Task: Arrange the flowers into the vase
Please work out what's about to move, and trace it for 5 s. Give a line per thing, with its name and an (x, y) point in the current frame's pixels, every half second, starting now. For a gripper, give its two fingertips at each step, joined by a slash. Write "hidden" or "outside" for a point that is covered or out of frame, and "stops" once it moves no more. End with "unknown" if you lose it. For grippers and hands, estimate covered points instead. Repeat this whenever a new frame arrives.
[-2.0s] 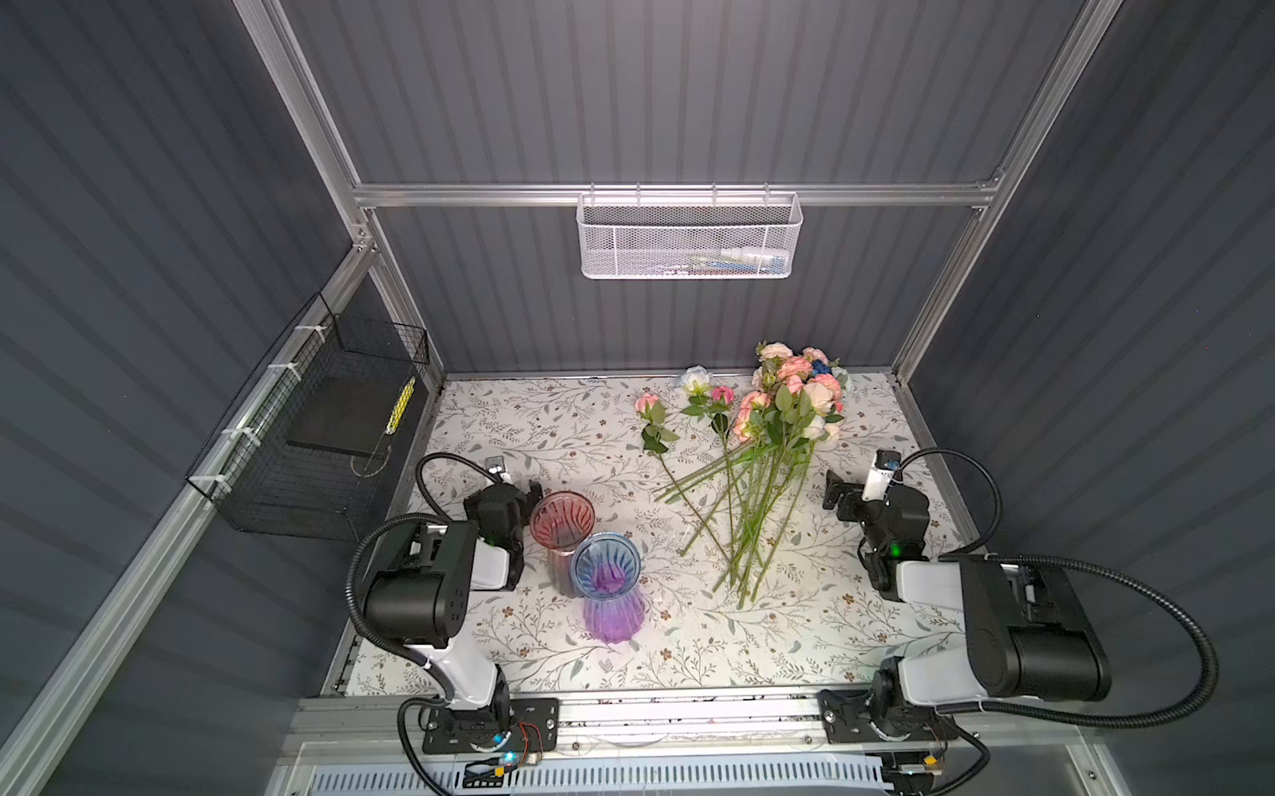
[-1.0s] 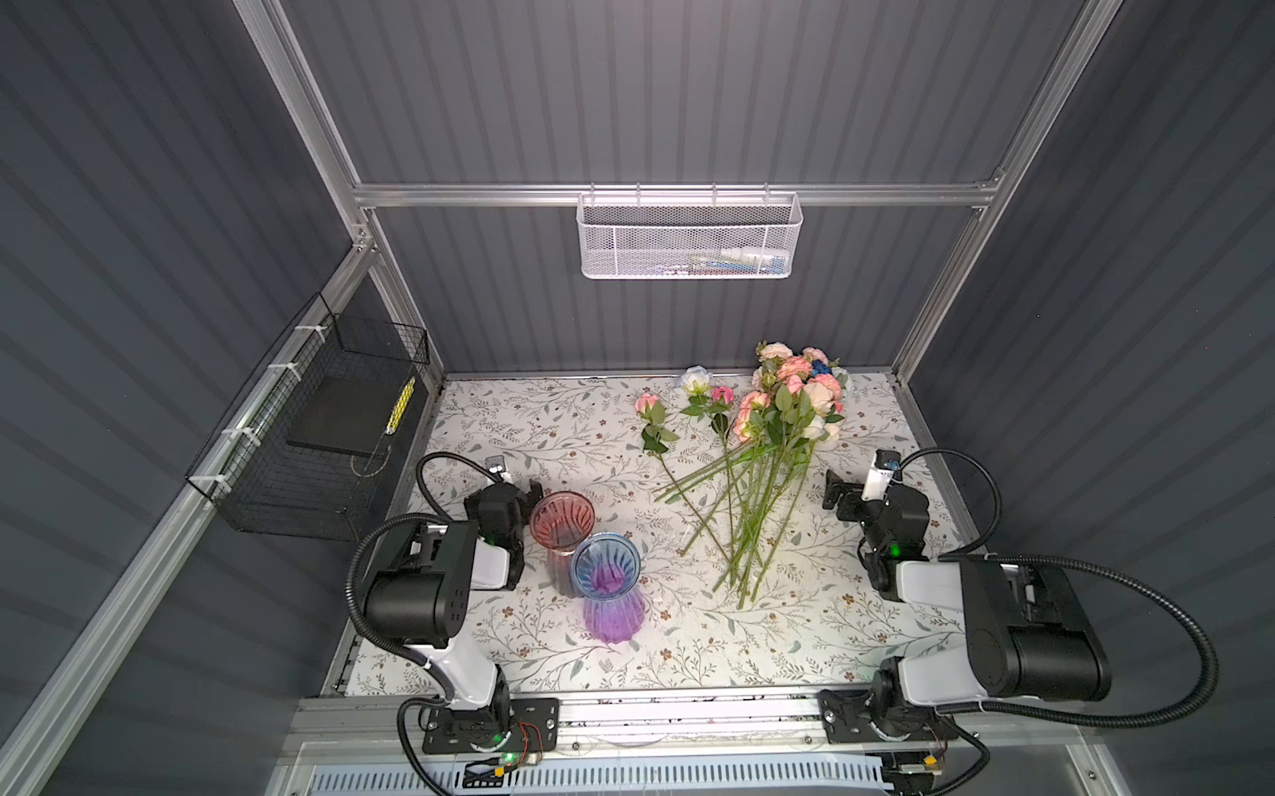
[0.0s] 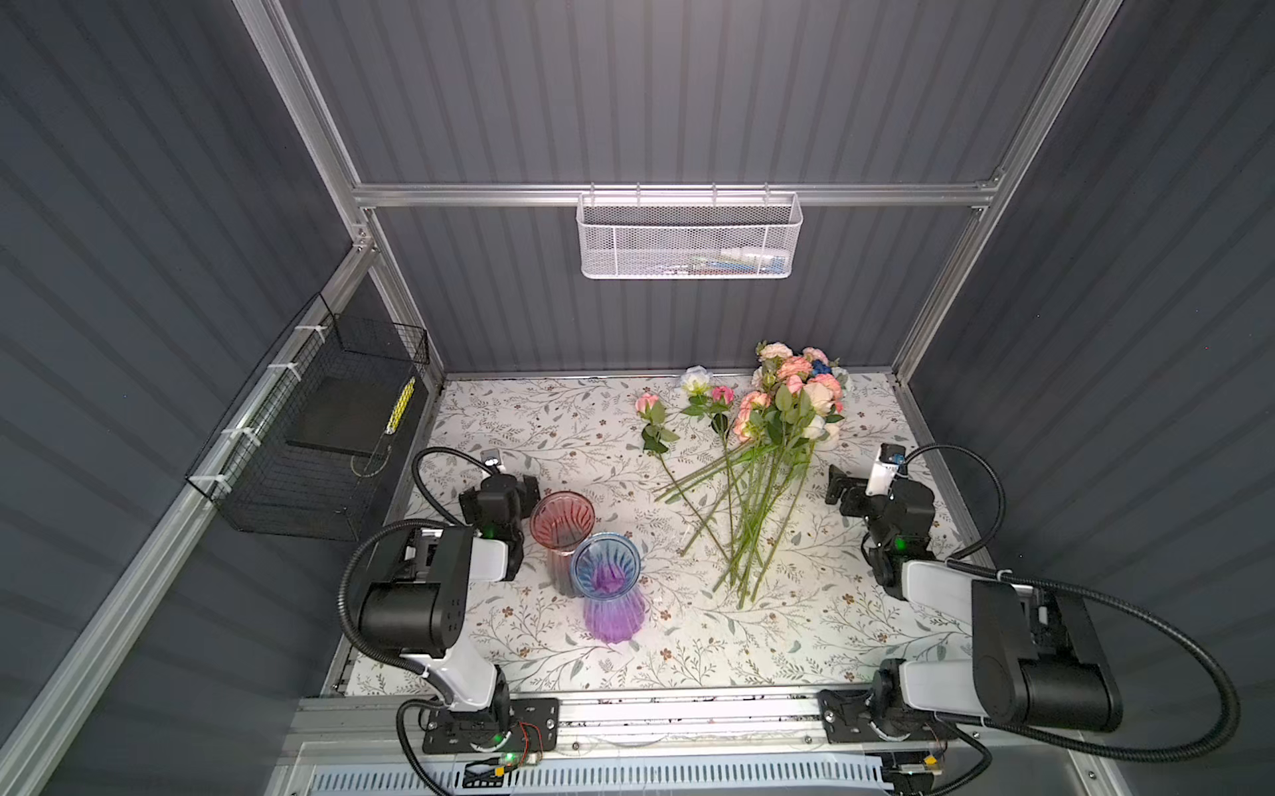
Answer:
red glass vase: (564, 541) (564, 541) (564, 541) (564, 541) (565, 541) (567, 539) (572, 519) (571, 458) (569, 421) stops
robot's left gripper: (476, 489)/(524, 478) (439, 460)/(487, 433) (444, 451)/(485, 413) (506, 465)/(538, 441) (519, 531)/(549, 514) (533, 533)/(547, 527) (547, 508)/(553, 505) (549, 443)/(553, 440) (544, 410)/(560, 401) (533, 393)/(565, 373) (536, 451)/(578, 431)
robot's right gripper: (833, 467)/(880, 470) (858, 426)/(907, 445) (834, 435)/(867, 465) (769, 453)/(805, 468) (765, 458)/(801, 473) (766, 456)/(802, 471) (769, 462)/(805, 476) (769, 464)/(807, 477) (770, 470)/(808, 483) (752, 469)/(786, 477) (651, 519)/(675, 500)

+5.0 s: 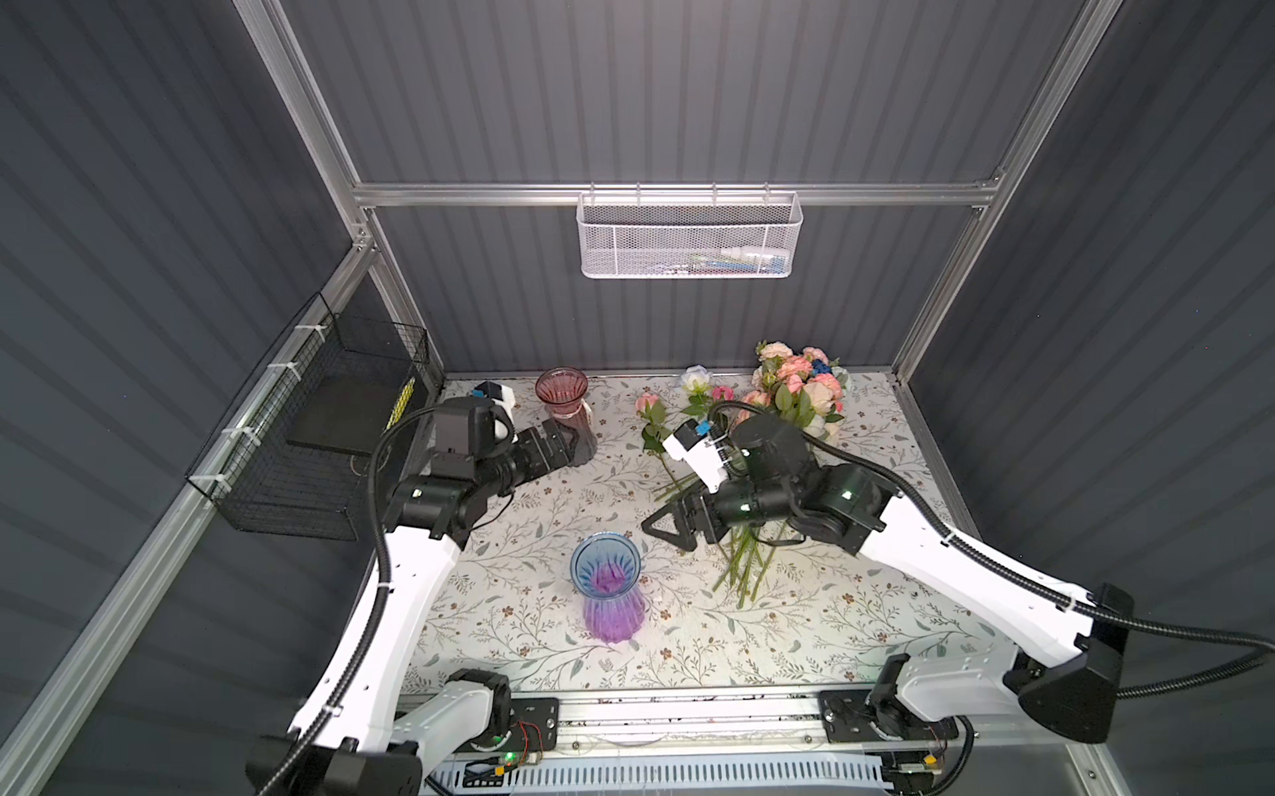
blue and purple glass vase: (610, 587) (610, 587) (617, 575) (636, 517) (640, 505) stops
pale pink rose: (673, 472) (673, 472) (673, 472) (673, 472) (673, 472) (673, 472) (673, 472) (673, 475) (699, 458) (727, 412) (704, 364)
robot's left gripper: (533, 454)/(577, 434) (518, 470)/(565, 450) (518, 473)/(566, 454) (519, 474)/(566, 456) (522, 478)/(569, 459) (527, 500)/(572, 479) (536, 507)/(576, 487) (541, 510)/(579, 490) (546, 507)/(584, 487) (557, 447)/(592, 437) (645, 408)/(662, 414)
robot's right gripper: (645, 524)/(670, 504) (615, 551)/(635, 535) (622, 533)/(626, 531) (644, 478)/(648, 476) (641, 472)/(662, 463) (700, 446)/(726, 445) (684, 504)/(701, 503) (685, 510)/(691, 510) (699, 495)/(699, 495) (732, 460)/(733, 460) (690, 446)/(691, 445)

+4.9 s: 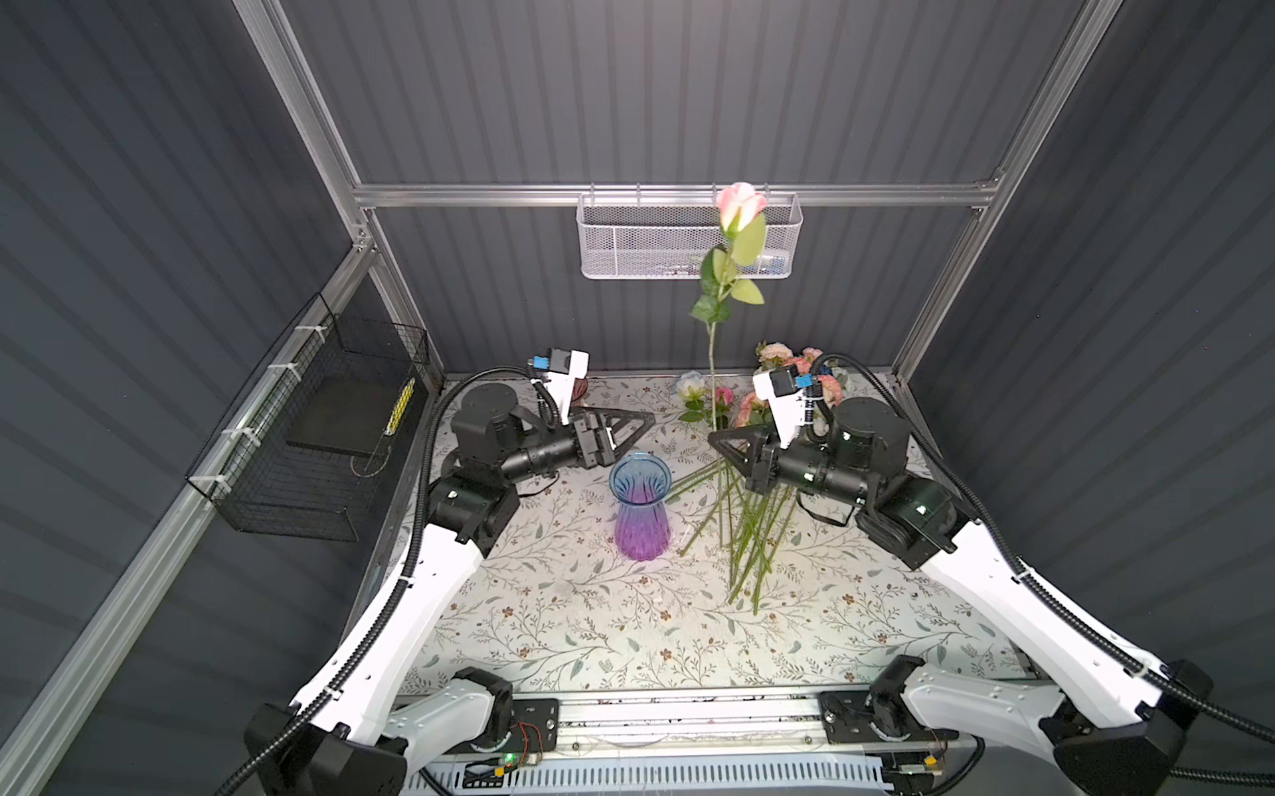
pale pink rose: (719, 358) (661, 380) (645, 304) (639, 301) (646, 389) (640, 414) stops
white rose: (723, 478) (723, 478) (723, 478) (723, 478) (723, 478) (723, 478) (723, 478) (723, 478) (725, 477) (732, 471) (751, 459)
robot's left gripper: (626, 413)/(648, 417) (669, 404)/(676, 409) (661, 365)/(662, 366) (646, 338)/(649, 340) (640, 410)/(647, 412) (596, 393)/(641, 403) (570, 415)/(619, 421) (561, 461)/(609, 463) stops
robot's right gripper: (712, 437)/(712, 437) (665, 464)/(666, 464) (678, 467)/(691, 453) (729, 465)/(746, 449) (733, 476)/(756, 460) (737, 483)/(762, 471) (740, 503)/(759, 504) (731, 497)/(744, 497) (735, 498)/(742, 498) (740, 492)/(741, 491) (750, 492)/(751, 492)

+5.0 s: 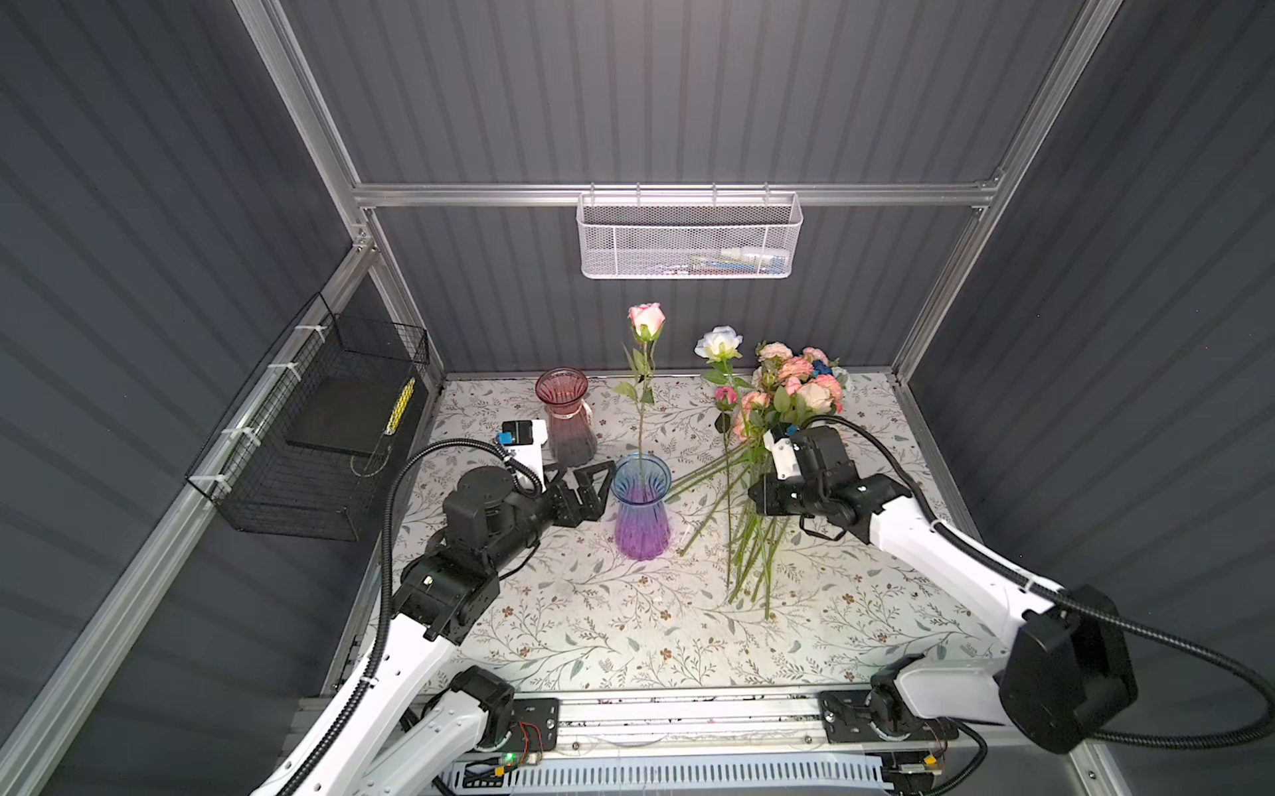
white rose: (749, 460) (779, 442) (780, 369) (680, 354) (657, 365) (636, 357) (621, 313) (636, 381) (640, 408) stops
robot's left gripper: (566, 465)/(613, 466) (577, 464)/(621, 466) (612, 419)/(648, 436) (658, 386)/(673, 403) (667, 385)/(674, 396) (669, 386)/(670, 387) (638, 340)/(640, 342) (641, 393)/(646, 395) (588, 381)/(639, 393) (554, 400)/(608, 409) (545, 453)/(595, 457)
robot's right gripper: (749, 491)/(750, 491) (777, 503)/(779, 503) (773, 462)/(774, 462) (698, 471)/(699, 470) (679, 482)/(679, 481) (680, 498)/(688, 484) (720, 495)/(732, 478) (727, 499)/(740, 482) (719, 506)/(739, 486) (724, 508)/(740, 507) (723, 507)/(733, 509)

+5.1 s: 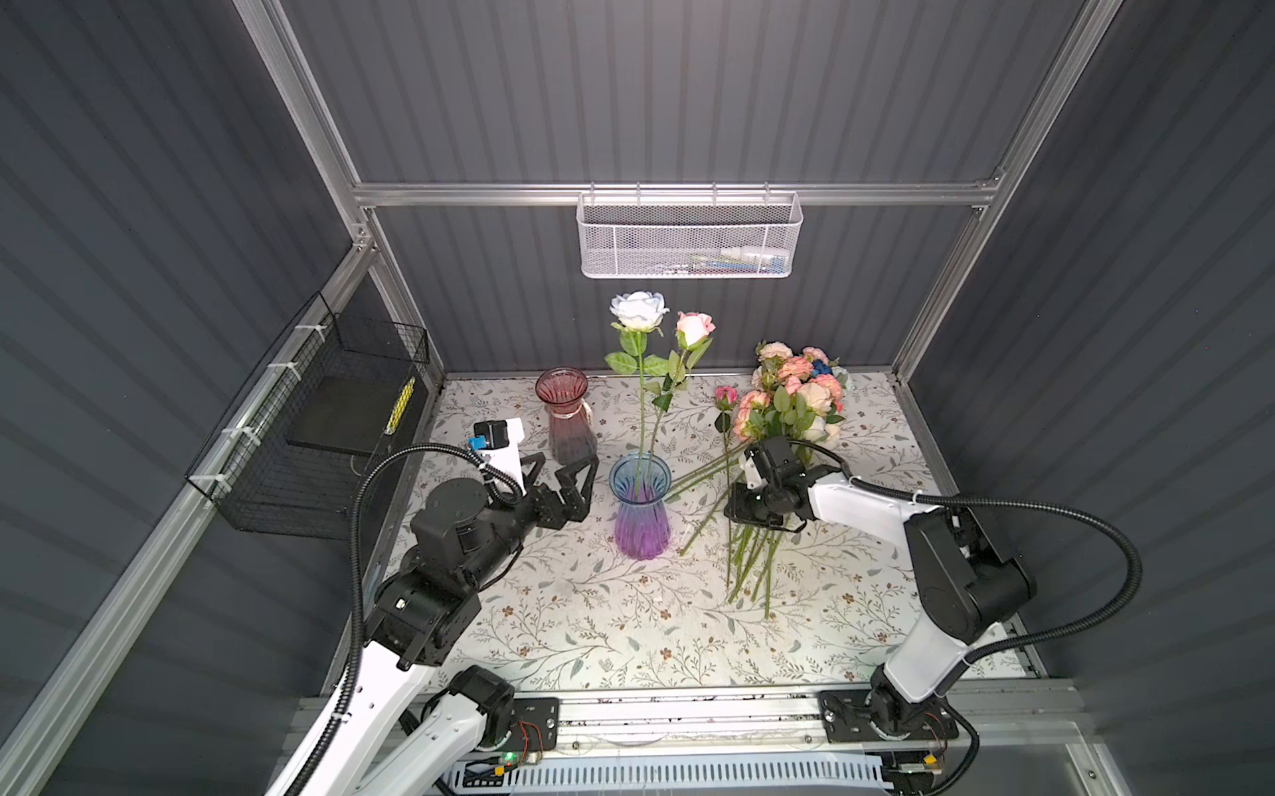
deep pink rose: (729, 486) (727, 484) (745, 446) (817, 374) (683, 346) (624, 382) (617, 359) (602, 329) (624, 352) (622, 398) (622, 416)
robot's left gripper: (545, 456)/(595, 460) (547, 457)/(598, 460) (548, 457)/(598, 460) (566, 444)/(613, 453) (623, 409)/(651, 436) (644, 408)/(654, 425) (646, 410)/(647, 411) (620, 370)/(622, 371) (633, 375)/(635, 376) (597, 409)/(635, 420) (554, 405)/(607, 412)
robot's right gripper: (723, 510)/(733, 512) (725, 515)/(726, 515) (742, 490)/(742, 490) (788, 462)/(789, 462) (697, 470)/(698, 469) (656, 494)/(656, 494) (660, 506)/(672, 486) (706, 493)/(724, 470) (711, 498)/(730, 476) (707, 503)/(729, 481) (724, 505)/(744, 497)

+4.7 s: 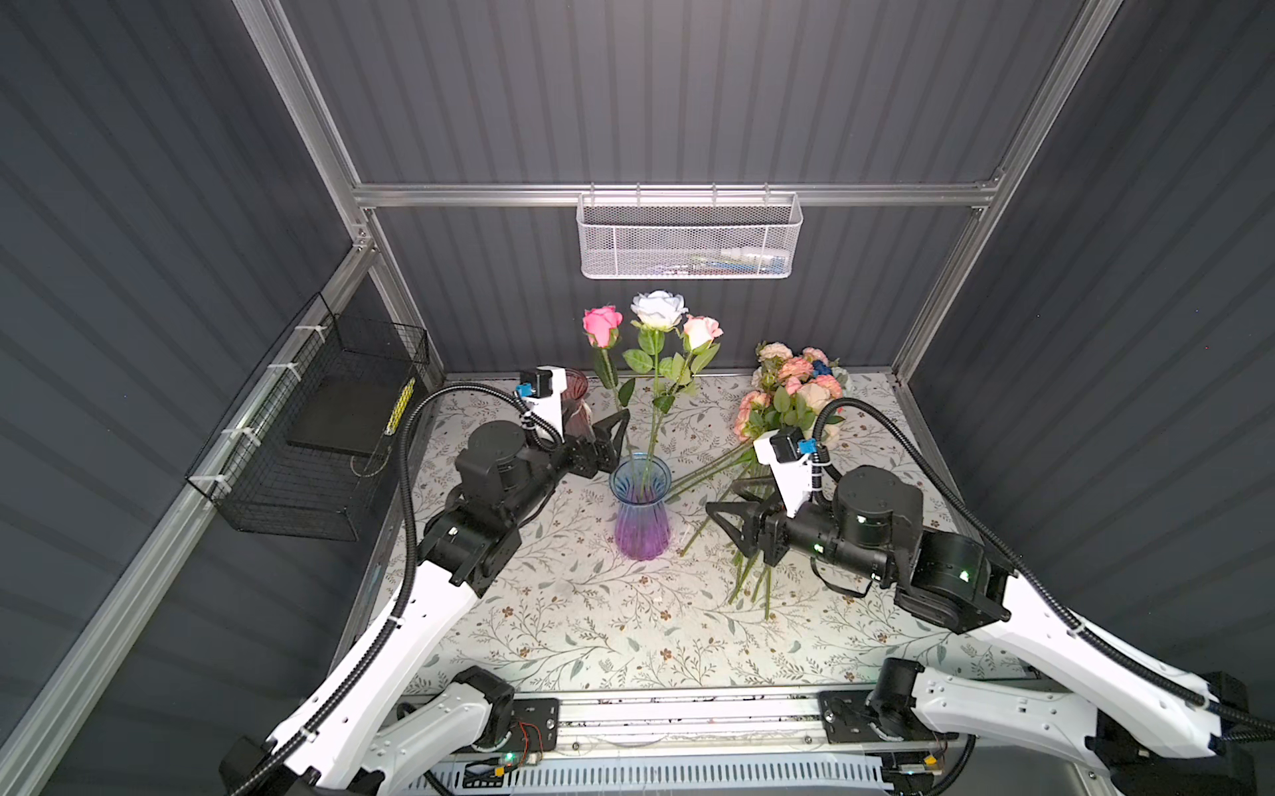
cream rose: (795, 490) (795, 490) (795, 490) (793, 489) (778, 459) (746, 387) (714, 316) (684, 304) (656, 383) (650, 415) (648, 414)
robot's left gripper: (576, 402)/(627, 413) (546, 419)/(598, 424) (544, 450)/(595, 453) (545, 454)/(595, 457) stops
robot's right gripper: (708, 504)/(730, 484) (736, 503)/(754, 503) (772, 503)/(785, 509) (775, 497)/(783, 501) (784, 487)/(785, 488) (819, 452)/(820, 452) (743, 369)/(744, 369) (657, 352)/(658, 351) (631, 424)/(642, 416) (663, 455)/(686, 436) (717, 492)/(738, 485)

